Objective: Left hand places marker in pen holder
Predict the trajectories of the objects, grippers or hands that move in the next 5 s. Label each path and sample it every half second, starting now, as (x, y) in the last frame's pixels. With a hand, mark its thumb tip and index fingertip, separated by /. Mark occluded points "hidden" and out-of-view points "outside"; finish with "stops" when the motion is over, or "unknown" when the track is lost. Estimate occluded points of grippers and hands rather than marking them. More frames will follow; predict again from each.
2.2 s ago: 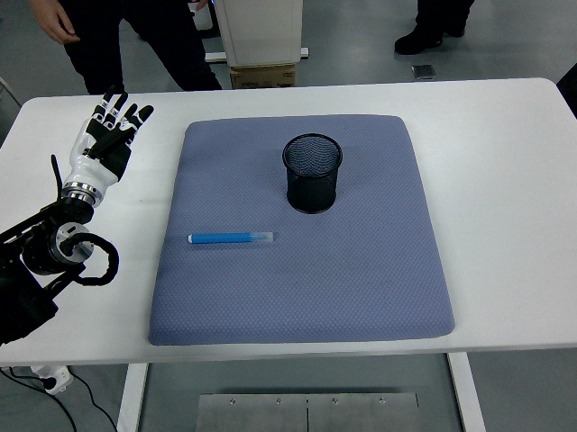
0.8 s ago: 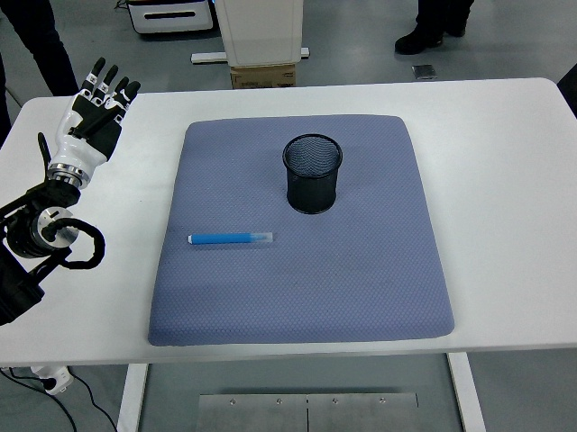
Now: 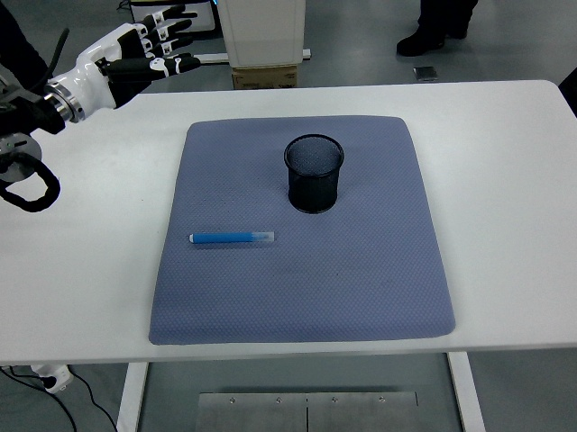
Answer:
black and white five-fingered robot hand: (199, 62)/(185, 7) (203, 207)/(228, 135) (203, 241)/(236, 175) (220, 230)/(252, 163) (236, 237)/(268, 171) (233, 254)/(270, 190) (234, 265)/(275, 205) (235, 264)/(272, 218) (239, 255)/(267, 233) (241, 251)/(264, 238) (242, 251)/(263, 241)

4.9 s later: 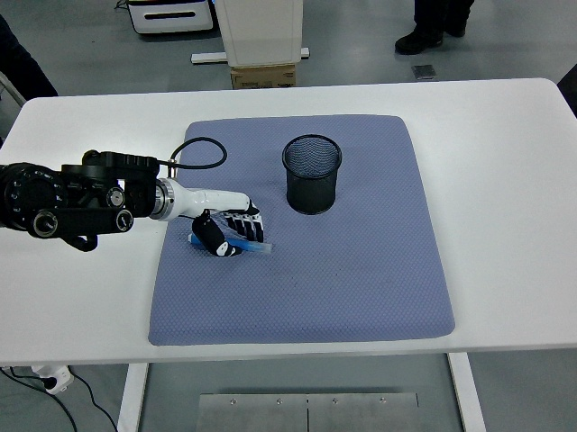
blue marker with clear cap: (230, 243) (230, 243) (232, 241) (238, 237) (234, 233) (238, 219) (238, 195) (242, 167) (257, 148) (287, 136) (314, 138)
black and white five-fingered robot hand: (242, 251)/(262, 241) (243, 251)/(264, 242) (244, 250)/(263, 242) (244, 248)/(260, 244) (242, 245)/(257, 240) (247, 231)/(261, 227) (248, 209)/(262, 204) (254, 181)/(268, 176) (270, 161)/(285, 155) (300, 148)/(315, 140) (327, 147)/(341, 137)

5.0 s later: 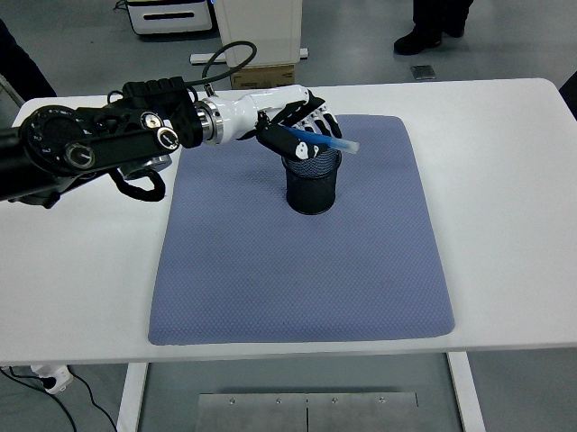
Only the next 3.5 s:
blue marker with clear cap: (314, 138) (335, 138) (340, 134) (325, 156) (311, 176) stops
black and white five-fingered robot hand: (327, 147)/(341, 137) (348, 145)/(362, 134) (352, 138)/(364, 124) (354, 141)/(361, 111) (348, 118)/(337, 62) (292, 82)/(261, 26) (200, 83)/(158, 43) (160, 104)/(114, 67)

